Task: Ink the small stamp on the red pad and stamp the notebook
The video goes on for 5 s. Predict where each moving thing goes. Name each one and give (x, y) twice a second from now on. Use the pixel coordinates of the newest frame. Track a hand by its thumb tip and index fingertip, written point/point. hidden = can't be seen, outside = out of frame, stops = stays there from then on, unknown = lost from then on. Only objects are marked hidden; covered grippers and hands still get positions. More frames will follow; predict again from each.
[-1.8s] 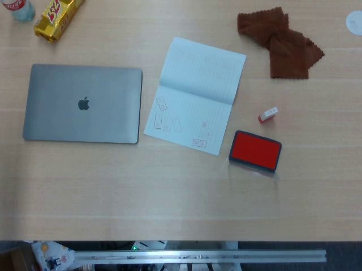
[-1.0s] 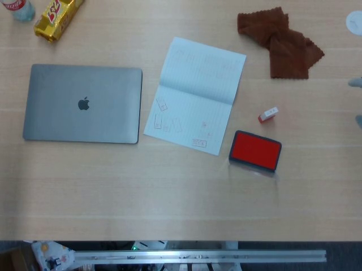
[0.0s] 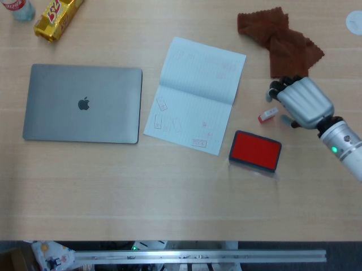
small white and red stamp: (268, 115) (268, 115) (268, 115) (268, 115) (275, 119) (279, 136) (273, 147) (263, 148) (263, 149) (262, 147) (256, 126)
silver robot hand: (282, 117)/(269, 100) (277, 118)/(266, 104) (272, 118)/(266, 109) (272, 117)/(268, 111) (280, 122)/(276, 115) (283, 139)/(279, 132) (277, 149)/(272, 142) (267, 150)/(262, 143) (266, 151)/(261, 144) (266, 148)/(262, 142) (261, 128)/(257, 121)

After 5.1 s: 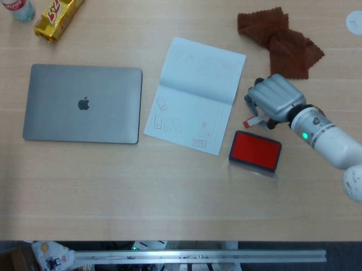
small white and red stamp: (255, 121) (235, 112) (223, 110) (218, 112) (216, 113) (216, 113) (217, 112) (209, 105) (204, 108) stops
silver robot hand: (260, 123)/(256, 116) (240, 114)/(236, 107) (228, 112)/(223, 105) (223, 113)/(218, 107) (221, 113)/(216, 108) (221, 113)/(215, 108) (221, 113)/(215, 108) (214, 106)/(209, 100) (208, 109)/(203, 103) stops

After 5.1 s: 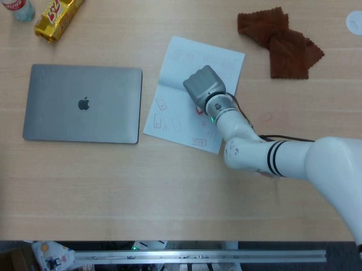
small white and red stamp: (201, 109) (201, 108) (199, 108) (198, 110) (192, 118) (187, 120) (189, 123) (196, 126) (196, 125) (186, 124) (186, 125)
silver robot hand: (205, 110)/(200, 104) (205, 110)/(200, 104) (203, 109)/(198, 103) (202, 112)/(198, 105) (197, 120)/(192, 113) (191, 121)/(186, 115) (193, 123)/(188, 117) (200, 126)/(195, 120) (200, 125)/(195, 119) (190, 124)/(185, 118) (190, 125)/(184, 120)

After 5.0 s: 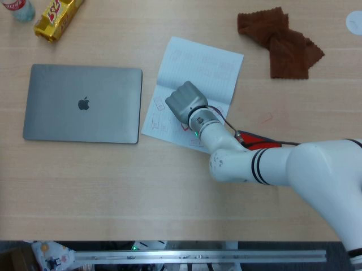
small white and red stamp: (186, 125) (185, 125) (184, 125) (184, 124) (197, 108) (236, 104) (249, 113) (253, 117) stops
silver robot hand: (190, 125)/(184, 120) (188, 125)/(183, 120) (188, 125)/(182, 120) (188, 124)/(183, 119) (202, 109)/(197, 103) (240, 106)/(235, 99) (254, 114)/(248, 108) (257, 118)/(252, 112) (257, 120)/(249, 111) (263, 117)/(249, 100) (298, 102)/(285, 79)

